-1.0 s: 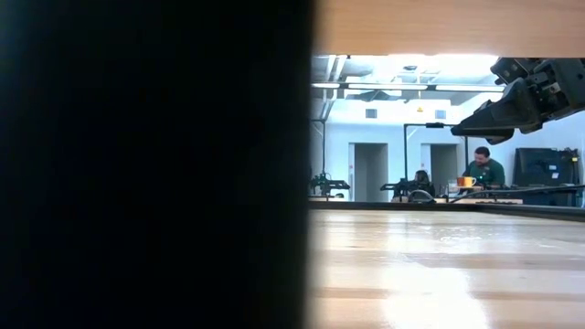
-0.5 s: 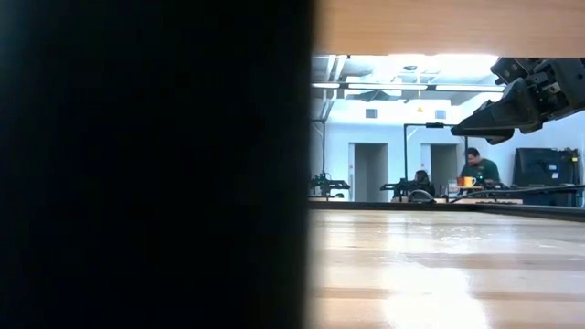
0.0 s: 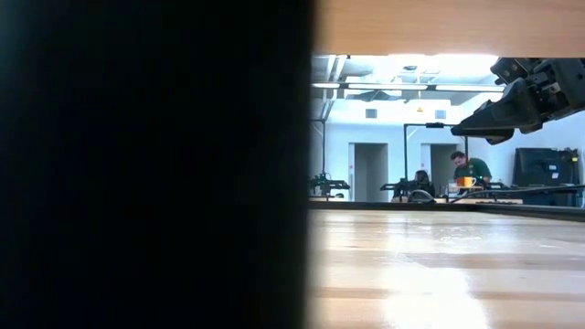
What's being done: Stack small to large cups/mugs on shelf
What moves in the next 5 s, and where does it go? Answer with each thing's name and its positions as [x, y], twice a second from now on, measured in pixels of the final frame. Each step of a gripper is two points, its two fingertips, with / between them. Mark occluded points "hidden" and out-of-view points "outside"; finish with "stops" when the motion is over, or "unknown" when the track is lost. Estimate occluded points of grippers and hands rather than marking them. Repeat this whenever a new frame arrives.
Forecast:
robot's left gripper: outside outside outside outside outside outside [233, 35]/[229, 21] [210, 63]/[209, 54] [187, 87]/[187, 80] [183, 90]/[183, 85] [173, 88]/[172, 83]
robot's right gripper: [459, 127]/[450, 134] [459, 127]/[450, 134] [459, 127]/[450, 134] [459, 127]/[450, 134] [459, 127]/[450, 133] [461, 111]/[449, 117] [458, 78]/[448, 83] [449, 92]/[445, 95] stops

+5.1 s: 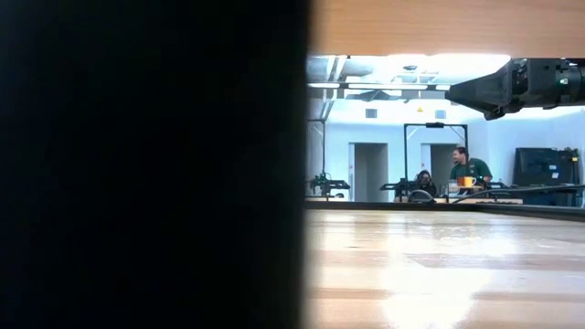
robot's left gripper: [172, 93]/[171, 87] [172, 97]/[171, 91] [173, 104]/[172, 98] stops

